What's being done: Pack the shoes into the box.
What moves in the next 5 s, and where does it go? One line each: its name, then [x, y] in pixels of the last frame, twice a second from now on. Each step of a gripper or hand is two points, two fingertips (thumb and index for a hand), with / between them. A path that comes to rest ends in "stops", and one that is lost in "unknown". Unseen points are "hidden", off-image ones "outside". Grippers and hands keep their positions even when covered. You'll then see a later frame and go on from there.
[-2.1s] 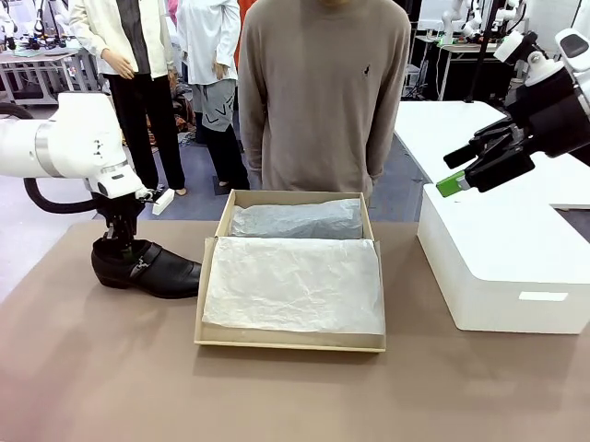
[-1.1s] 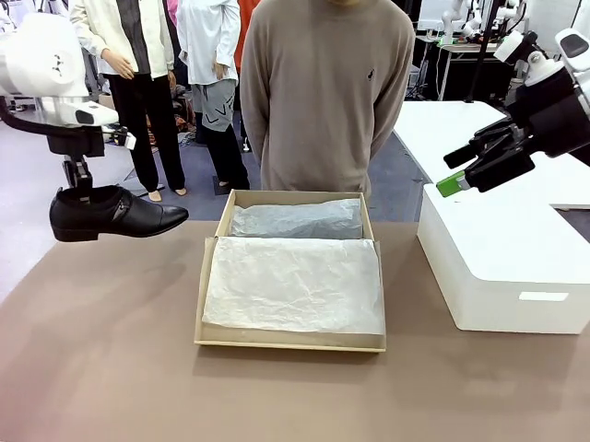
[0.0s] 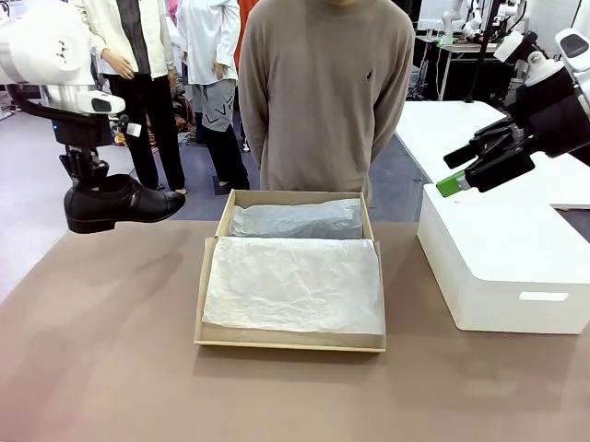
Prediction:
black leather shoe: [121, 203] [144, 186] [158, 180] [163, 179] [185, 175] [219, 168] [229, 168] [230, 169] [256, 175] [275, 181] [282, 185]
robot's left gripper: [93, 202]/[92, 201] [122, 184]/[120, 184] [144, 178]/[142, 178] [142, 179]/[141, 179] [168, 171]/[166, 172] [214, 171]/[212, 171] [230, 171]/[229, 172] [232, 173]/[231, 174] [273, 182]/[272, 183] [303, 190]/[302, 191] [304, 192]/[303, 193]

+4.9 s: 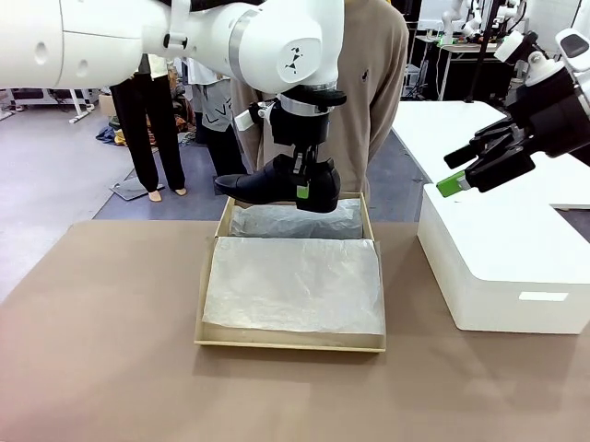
black leather shoe: [281, 184] [286, 187] [293, 193] [298, 203] [297, 210] [296, 216] [299, 222] [299, 227] [298, 238] stops
white tissue paper sheet: [294, 285] [294, 285] [294, 285] [294, 285] [294, 285] [294, 285] [294, 285] [295, 283] [297, 273] [297, 266] [297, 267]
robot's left gripper: [305, 192]/[304, 193] [306, 193]/[306, 194] [322, 199]/[321, 200] [328, 210]/[327, 211] [328, 216]/[328, 217] [326, 221]/[326, 222] [329, 229]/[329, 230] [329, 231]/[329, 232] [331, 216]/[329, 228] [331, 183]/[329, 205] [333, 182]/[330, 205]

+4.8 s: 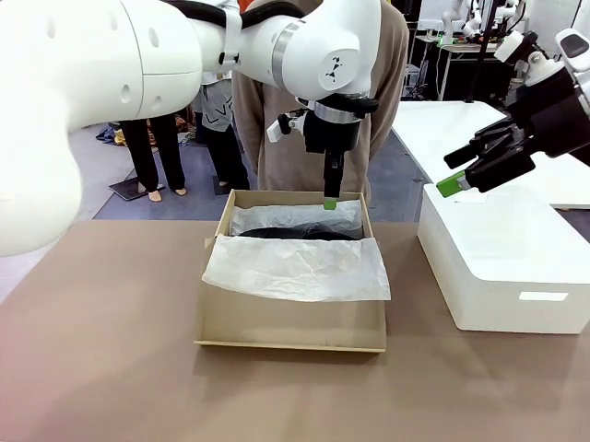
hand on the right: outside outside outside outside outside outside [351, 165]/[356, 173] [335, 195]/[339, 208] [319, 221]/[324, 234] [310, 232]/[318, 242] [315, 240]/[323, 250]
robot's left gripper: [332, 183]/[329, 205] [333, 182]/[330, 205] [335, 180]/[329, 203] [307, 158]/[278, 174] [256, 157]/[211, 164] [221, 166]/[174, 168] [226, 167]/[180, 169] [220, 162]/[176, 159] [168, 160]/[144, 146] [129, 177]/[133, 161] [127, 177]/[132, 170]

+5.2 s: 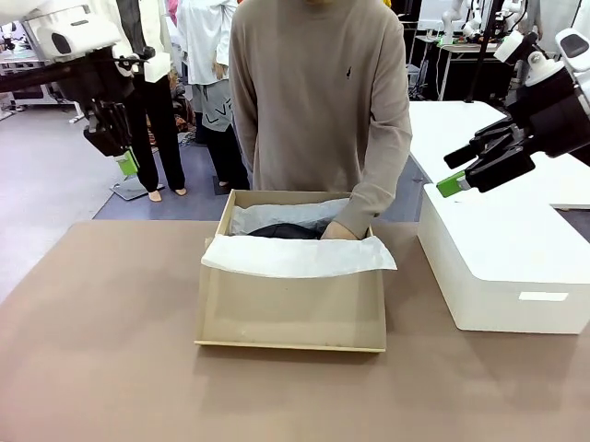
white tissue paper sheet: [298, 255] [298, 260] [294, 233] [297, 212] [298, 218] [300, 224] stops
hand on the left: outside outside outside [279, 153]/[273, 164] [276, 183]/[261, 198] [273, 214]/[248, 232] [281, 184]/[265, 197] [289, 180]/[279, 190] [296, 178]/[290, 184] outside outside
hand on the right: [319, 243]/[326, 252] [310, 245]/[325, 268] [310, 211]/[318, 218] [308, 187]/[306, 197] [307, 188]/[313, 204] [307, 189]/[320, 212] [330, 191]/[339, 212] [356, 211]/[362, 226] [376, 227]/[381, 238] outside outside
robot's left gripper: [131, 171]/[134, 168] [134, 165]/[134, 165] [136, 167]/[136, 167] [144, 173]/[144, 173] [147, 198]/[147, 198] [156, 204]/[156, 204] [158, 206]/[158, 206] [162, 220]/[162, 220] [162, 242]/[162, 242] [172, 247]/[172, 247] [171, 248]/[171, 248]

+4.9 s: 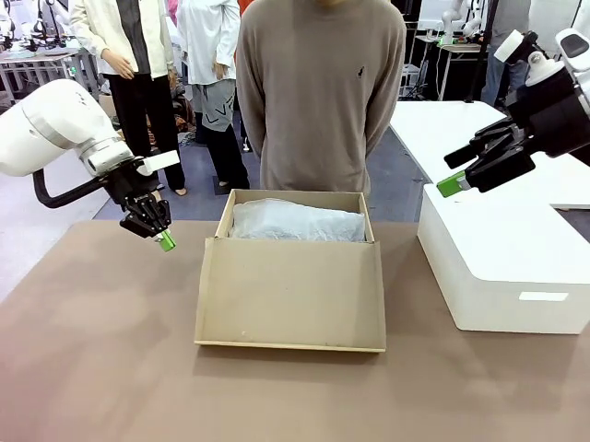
cardboard shoebox lid: [291, 295] [291, 295] [291, 295] [291, 295] [291, 295] [291, 295] [291, 294] [291, 293] [291, 292] [292, 283] [294, 267]
robot's left gripper: [171, 248]/[171, 248] [177, 253]/[177, 253] [186, 266]/[186, 266] [194, 274]/[194, 274] [202, 279]/[202, 279] [208, 282]/[208, 282] [217, 288]/[217, 288] [218, 293]/[218, 293] [215, 296]/[215, 296] [211, 292]/[211, 292] [209, 286]/[209, 286]

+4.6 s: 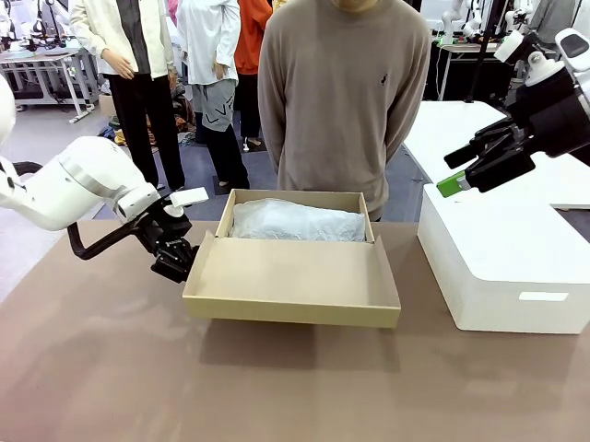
cardboard shoebox lid: [292, 281] [294, 264] [295, 238] [296, 197] [296, 190] [296, 212] stops
robot's left gripper: [209, 292]/[209, 292] [209, 283]/[209, 283] [209, 266]/[209, 266] [217, 239]/[217, 239] [227, 215]/[227, 215] [221, 194]/[221, 194] [223, 195]/[223, 195] [223, 195]/[223, 195] [220, 192]/[220, 192] [203, 186]/[204, 177] [184, 187]/[186, 175]
robot's right gripper: [448, 164]/[441, 190] [448, 164]/[441, 190] [448, 164]/[441, 190] [448, 164]/[441, 190] [448, 164]/[441, 190] [448, 164]/[441, 190] [448, 164]/[441, 190] [448, 164]/[441, 190] [446, 164]/[438, 190] [396, 162]/[388, 180] [360, 166]/[356, 172]

